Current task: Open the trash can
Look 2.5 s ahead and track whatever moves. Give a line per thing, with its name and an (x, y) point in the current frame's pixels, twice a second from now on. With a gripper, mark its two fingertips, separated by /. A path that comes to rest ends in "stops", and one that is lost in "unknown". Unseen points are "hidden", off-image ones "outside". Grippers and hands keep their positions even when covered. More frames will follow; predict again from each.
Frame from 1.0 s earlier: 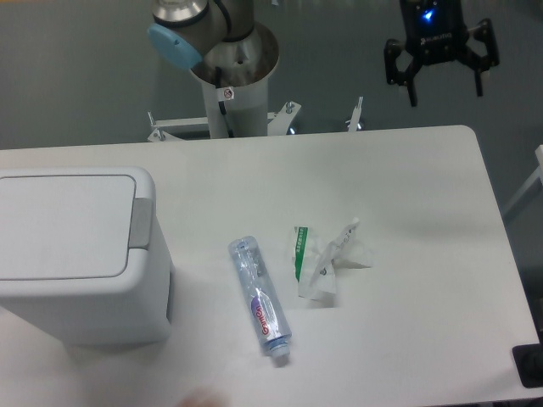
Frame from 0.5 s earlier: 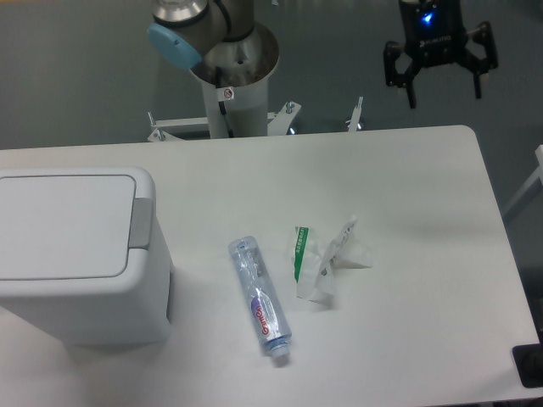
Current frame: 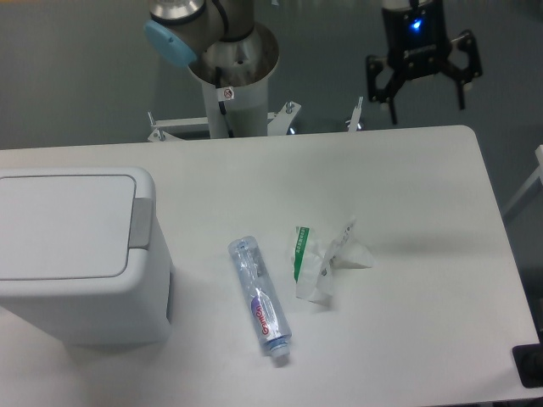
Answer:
white trash can lid: (64, 226) (64, 226) (64, 226) (62, 224) (55, 218) (48, 213)
gripper: (459, 107)/(397, 121) (391, 136)/(333, 154) (319, 179)/(257, 189) (244, 215)/(178, 217) (210, 223)/(144, 222) (212, 236)/(148, 235)

